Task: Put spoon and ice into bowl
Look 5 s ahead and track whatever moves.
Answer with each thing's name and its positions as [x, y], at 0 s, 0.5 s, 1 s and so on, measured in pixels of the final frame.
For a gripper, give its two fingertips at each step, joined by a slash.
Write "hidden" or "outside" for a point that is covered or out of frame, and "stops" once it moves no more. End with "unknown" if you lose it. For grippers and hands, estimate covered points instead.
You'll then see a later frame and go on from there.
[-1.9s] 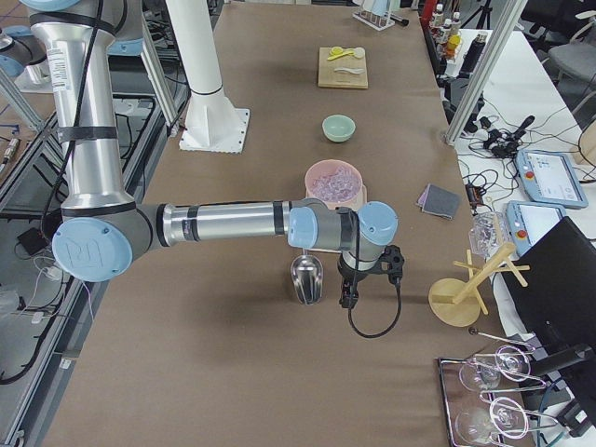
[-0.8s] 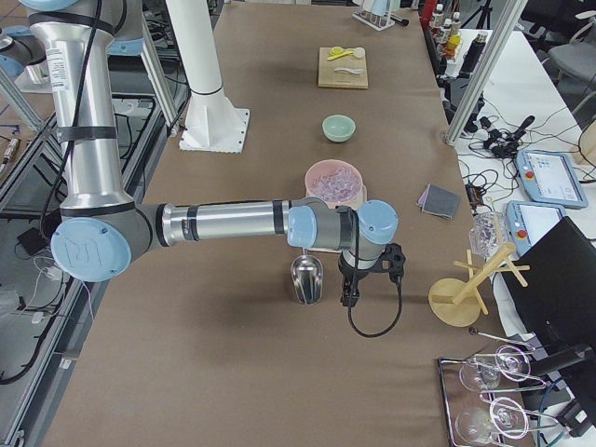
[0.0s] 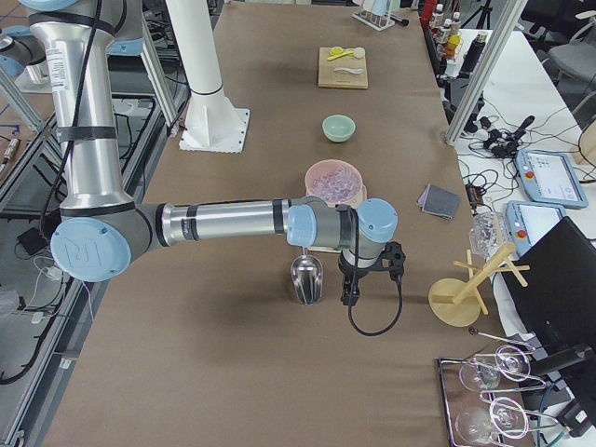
robot's left gripper: outside/[337, 1] outside/[338, 1] outside outside/[348, 0] [350, 10]/[348, 18] [347, 39]/[344, 48] [344, 61]/[341, 70] [343, 65]/[340, 73] [341, 68]/[339, 73] stops
robot's right gripper: [344, 268]/[345, 299] [344, 268]/[345, 299] [346, 266]/[347, 298] [360, 251]/[364, 282] [361, 239]/[365, 269] [365, 227]/[368, 256] [368, 216]/[369, 245] [368, 206]/[370, 234] stops

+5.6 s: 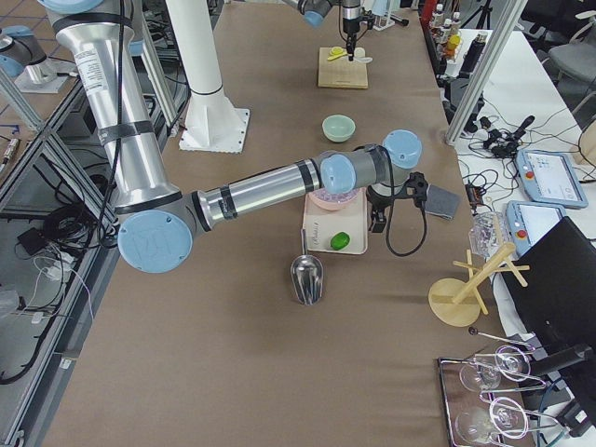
white ceramic spoon: [360, 60] [363, 61] [353, 68] [345, 76] [342, 82] stops
robot's left gripper: [347, 60]/[347, 62] [351, 60]/[350, 61] [342, 68]/[340, 70] [335, 74]/[332, 75] [332, 79]/[330, 80] stops
robot's right gripper: [370, 201]/[372, 229] [369, 192]/[370, 219] [364, 189]/[365, 215] [364, 185]/[364, 211] [356, 160]/[355, 182] [348, 163]/[348, 181] [355, 175]/[357, 193] [354, 174]/[356, 192] [350, 172]/[351, 190] [349, 175]/[349, 191] [348, 180]/[348, 194]

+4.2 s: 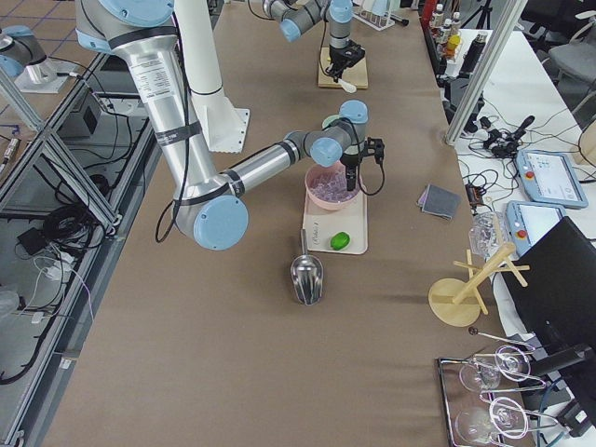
white ceramic spoon: [345, 85] [345, 85] [346, 85] [346, 85] hidden hidden hidden hidden hidden hidden [332, 123]
clear ice cube: [349, 189] [349, 190] [349, 190] [349, 191] [348, 176] [347, 162] [347, 156] [347, 150] [348, 148] [349, 146] [348, 140]
robot's left gripper: [335, 81]/[332, 83] [335, 82]/[332, 84] [335, 82]/[332, 84] [336, 81]/[333, 83] [336, 81]/[334, 83] [330, 86]/[328, 88] [325, 95]/[322, 97] [328, 100]/[326, 103] [333, 106]/[330, 109] [340, 100]/[327, 113] [353, 67]/[342, 82]
robot's right gripper: [349, 173]/[350, 190] [348, 177]/[349, 193] [348, 183]/[348, 192] [349, 185]/[349, 190] [348, 173]/[348, 178] [346, 158]/[346, 162] [347, 149]/[348, 154] [348, 146]/[348, 150] [348, 145]/[348, 150] [348, 145]/[348, 149] [352, 134]/[352, 139]

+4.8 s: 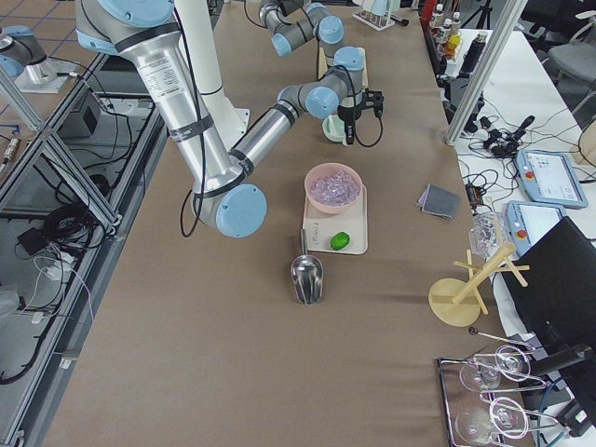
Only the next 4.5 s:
clear ice cube: [349, 144] [347, 136] [344, 127] [342, 123] [341, 129] stops
robot's left gripper: [344, 87]/[331, 101] [365, 48]/[355, 63] [379, 25]/[372, 40] [382, 21]/[376, 36] [381, 20]/[376, 34] outside/[373, 8] outside outside outside outside
robot's right gripper: [350, 140]/[350, 145] [354, 127]/[354, 131] [348, 120]/[347, 124] [343, 116]/[343, 121] [351, 102]/[351, 118] [365, 132]/[367, 150] [368, 189]/[372, 214] [356, 245]/[361, 276] [346, 265]/[351, 297] [347, 266]/[351, 298]

